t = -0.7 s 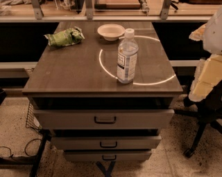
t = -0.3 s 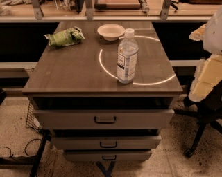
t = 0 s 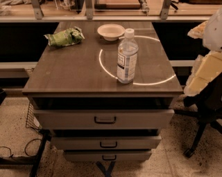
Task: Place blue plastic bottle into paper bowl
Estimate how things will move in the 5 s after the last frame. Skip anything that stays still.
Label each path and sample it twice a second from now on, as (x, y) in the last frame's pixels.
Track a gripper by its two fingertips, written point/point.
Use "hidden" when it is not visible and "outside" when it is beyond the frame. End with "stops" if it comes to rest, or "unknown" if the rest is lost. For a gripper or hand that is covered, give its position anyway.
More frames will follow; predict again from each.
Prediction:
clear plastic bottle with blue and white label: (127, 58) (127, 58) (127, 58) (127, 58) (127, 58) (127, 58) (126, 57) (126, 56) (126, 44) (125, 27) (118, 16)
white robot gripper with yellow fingers: (187, 93)/(189, 34) (173, 80)/(182, 31) (156, 74)/(168, 31) (139, 73)/(152, 34) (129, 73)/(140, 40) (121, 70)/(131, 46) (119, 66)/(125, 49) (117, 63)/(122, 51) (116, 50)/(122, 38) (116, 36)/(123, 26) outside

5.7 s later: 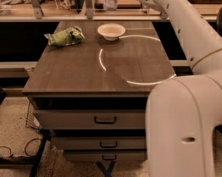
clear plastic bottle with blue and white label: (110, 2) (111, 2) (111, 2) (110, 4) (111, 6) (112, 11) (112, 15) (108, 18) (104, 19) stops
white robot gripper with yellow fingers: outside outside outside (100, 2)/(109, 0) (101, 4)/(110, 1) (103, 9)/(111, 5) (102, 14)/(111, 10) (99, 18)/(108, 13) (96, 20)/(104, 16) (96, 20)/(104, 16) (94, 21)/(105, 15)

